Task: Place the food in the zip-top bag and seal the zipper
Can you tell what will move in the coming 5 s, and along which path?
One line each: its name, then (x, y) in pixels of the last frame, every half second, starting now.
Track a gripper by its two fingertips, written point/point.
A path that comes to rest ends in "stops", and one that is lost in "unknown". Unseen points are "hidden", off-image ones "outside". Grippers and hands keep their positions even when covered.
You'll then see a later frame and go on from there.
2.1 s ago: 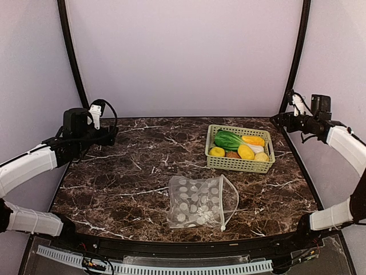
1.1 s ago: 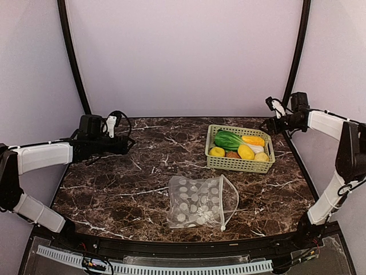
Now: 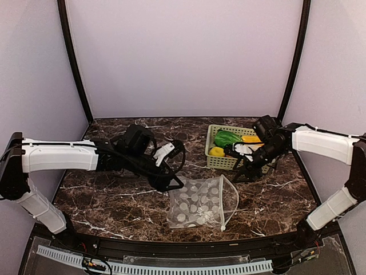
clear dotted zip-top bag: (201, 202) (201, 202) (200, 201) (192, 189) (189, 160) (193, 161) (200, 164) (196, 163) (178, 161) (165, 166) (165, 166)
robot's left gripper: (174, 175)/(182, 185) (154, 195)/(164, 202) (164, 214)/(171, 221) (149, 195)/(161, 205) (132, 164)/(144, 170) (153, 166)/(159, 168) (160, 167)/(161, 168) (141, 136)/(150, 139) (129, 132)/(140, 134) (135, 146)/(146, 150) (144, 151)/(155, 156)
robot's right gripper: (234, 181)/(234, 170) (229, 185)/(229, 179) (220, 198)/(221, 195) (208, 180)/(208, 180) (207, 159)/(207, 159) (210, 161)/(209, 160) (213, 159)/(213, 158) (212, 156)/(212, 156) (179, 145)/(179, 145) (207, 123)/(210, 121) (240, 121)/(243, 118)

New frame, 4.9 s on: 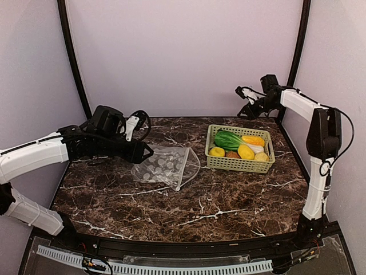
clear dotted zip-top bag: (165, 166) (165, 166) (165, 166) (165, 166) (165, 166) (165, 166) (165, 166) (163, 165) (160, 163) (160, 160) (160, 158)
green plastic basket: (240, 149) (240, 149) (240, 149) (240, 149) (234, 150) (238, 156) (237, 159) stops
yellow lemon: (246, 152) (246, 152) (246, 152) (245, 152) (236, 153) (233, 159) (228, 161) stops
pale yellow wrinkled round vegetable: (261, 158) (261, 158) (261, 158) (261, 158) (248, 164) (238, 173) (230, 177) stops
bok choy: (236, 143) (236, 143) (236, 143) (236, 143) (235, 143) (242, 150) (240, 154) (239, 155) stops
yellow apple: (217, 152) (217, 152) (217, 152) (216, 152) (212, 146) (218, 144) (217, 145) (216, 147) stops
brown potato: (233, 156) (233, 156) (233, 156) (232, 156) (225, 153) (223, 155) (220, 158) (219, 160) stops
orange mango: (253, 141) (253, 141) (253, 141) (253, 141) (253, 147) (257, 161) (254, 166) stops
robot's left gripper: (142, 149)/(153, 153) (145, 155)/(156, 160) (145, 158)/(156, 163) (145, 160)/(156, 165) (145, 160)/(156, 166) (152, 159)/(163, 163) (186, 150)/(200, 156) (183, 156)/(194, 163) (180, 156)/(183, 159) (170, 142)/(170, 142) (153, 143)/(153, 143)
robot's right gripper: (238, 117)/(242, 113) (240, 130)/(242, 127) (241, 131)/(243, 127) (242, 131)/(244, 128) (246, 132)/(246, 131) (258, 146)/(258, 146) (256, 152)/(256, 152) (252, 148)/(258, 150) (251, 146)/(257, 148) (250, 139)/(255, 140) (231, 154)/(235, 151)

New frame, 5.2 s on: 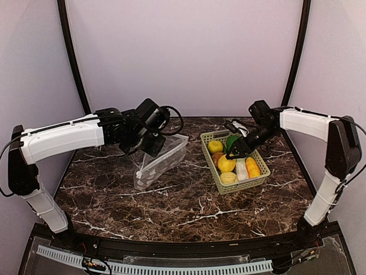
clear dotted zip-top bag: (160, 159) (145, 152) (152, 164) (154, 165) (157, 164) (159, 158) (160, 154) (163, 158) (161, 159) (158, 160) (158, 161)
yellow lemon: (226, 163) (226, 163) (224, 164) (224, 157) (217, 140) (195, 137) (178, 151) (163, 160) (151, 170) stops
robot's left gripper: (154, 141)/(155, 141) (148, 137)/(149, 137) (157, 151)/(158, 151) (160, 154)/(160, 154) (163, 151)/(163, 152) (168, 147)/(168, 147) (166, 136)/(166, 136) (161, 143)/(162, 143) (151, 142)/(151, 142) (149, 142)/(149, 142) (148, 146)/(148, 146)
robot's right gripper: (227, 158)/(233, 153) (224, 163)/(234, 155) (221, 170)/(232, 162) (223, 166)/(232, 159) (220, 143)/(228, 135) (195, 143)/(198, 138) (180, 159)/(186, 148) (182, 156)/(191, 139) (216, 142)/(226, 130) (228, 163)/(234, 154) (226, 177)/(231, 168)

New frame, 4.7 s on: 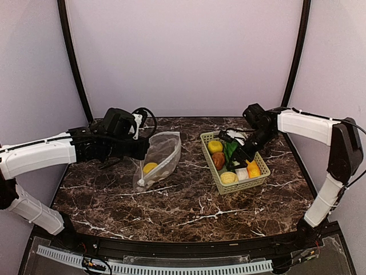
clear dotted zip-top bag: (157, 160) (158, 161) (158, 162) (159, 162) (162, 164) (163, 165) (165, 165) (171, 162) (166, 153) (159, 158) (160, 160)
yellow lemon: (150, 170) (151, 170) (152, 170) (152, 169) (153, 169) (153, 169) (152, 176) (160, 178) (156, 168) (150, 168) (150, 169)
pale yellow wrinkled round vegetable: (229, 179) (229, 179) (229, 179) (226, 167) (212, 147) (190, 157) (178, 155) (172, 167) (171, 160) (164, 162) (165, 163)
robot's left gripper: (148, 145)/(149, 145) (149, 146)/(149, 146) (149, 147)/(150, 147) (151, 147)/(151, 147) (157, 150)/(157, 150) (161, 152)/(161, 152) (165, 139)/(165, 139) (163, 140)/(163, 140) (157, 136)/(157, 136) (158, 139)/(158, 139) (163, 147)/(163, 147)
robot's right gripper: (228, 169)/(233, 160) (226, 180)/(231, 171) (226, 183)/(230, 176) (227, 170)/(231, 162) (213, 145)/(215, 137) (186, 152)/(187, 143) (177, 161)/(183, 153) (174, 156)/(181, 146) (202, 130)/(208, 120) (225, 150)/(232, 143) (231, 151)/(240, 145)

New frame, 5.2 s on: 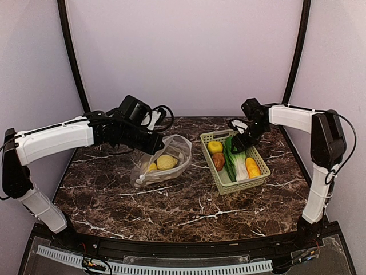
clear dotted zip-top bag: (161, 161) (162, 161) (162, 162) (163, 161) (173, 158) (184, 152) (182, 149) (174, 151) (158, 151) stops
yellow lemon: (150, 169) (150, 169) (149, 170) (149, 170) (158, 171) (170, 170) (169, 167) (163, 169) (144, 169) (143, 167) (144, 165)
pale yellow wrinkled round vegetable: (166, 163) (166, 163) (166, 163) (167, 163) (174, 162) (184, 159) (183, 157) (172, 159) (151, 154) (153, 153) (156, 153)
bok choy: (237, 156) (237, 157) (236, 157) (240, 136) (228, 110) (205, 95) (185, 107) (177, 126) (172, 148) (175, 153) (176, 157)
robot's left gripper: (163, 147)/(163, 147) (164, 150)/(164, 150) (164, 150)/(164, 150) (166, 148)/(166, 148) (173, 142)/(173, 142) (178, 129)/(178, 129) (173, 125)/(173, 125) (164, 123)/(164, 123) (155, 124)/(156, 123) (157, 122)/(158, 122) (160, 124)/(160, 124)
robot's right gripper: (232, 152)/(242, 147) (229, 150)/(240, 147) (230, 150)/(234, 149) (235, 124)/(236, 124) (228, 93)/(229, 93) (198, 76)/(199, 76) (184, 92)/(185, 91) (171, 108)/(184, 106) (198, 101)/(211, 97) (194, 140)/(200, 138) (190, 150)/(192, 145)

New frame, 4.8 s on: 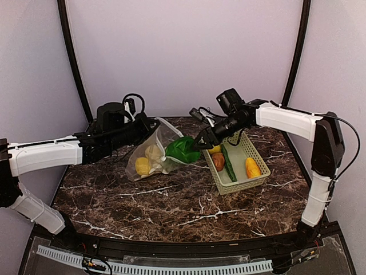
clear dotted zip-top bag: (157, 150) (157, 151) (157, 153) (158, 157) (160, 159) (161, 159) (164, 159) (164, 159) (162, 157) (162, 153) (161, 154)
yellow lemon: (143, 166) (145, 165) (144, 167) (143, 171) (144, 173) (145, 174) (147, 174) (146, 169) (145, 162) (148, 155) (144, 166)
pale yellow wrinkled round vegetable: (154, 154) (157, 153) (157, 154) (152, 155) (152, 159) (154, 160) (156, 161) (155, 161) (153, 156) (154, 151) (154, 158)
bok choy: (176, 154) (175, 160) (175, 160) (177, 160) (178, 160) (180, 157) (179, 155) (173, 161) (170, 158) (170, 153) (169, 154)
robot's left gripper: (159, 123)/(159, 123) (164, 128)/(164, 128) (164, 129)/(164, 129) (164, 132)/(164, 132) (167, 137)/(167, 137) (168, 137)/(169, 136) (172, 137)/(173, 137) (175, 136)/(176, 136) (176, 136)/(176, 136) (174, 138)/(174, 138) (158, 128)/(158, 128)
robot's right gripper: (191, 148)/(195, 145) (185, 154)/(189, 144) (180, 169)/(185, 153) (184, 166)/(185, 161) (183, 163)/(185, 157) (184, 152)/(184, 152) (182, 150)/(182, 149) (181, 152)/(182, 152) (172, 154)/(173, 154) (173, 146)/(174, 145) (175, 130)/(180, 125)

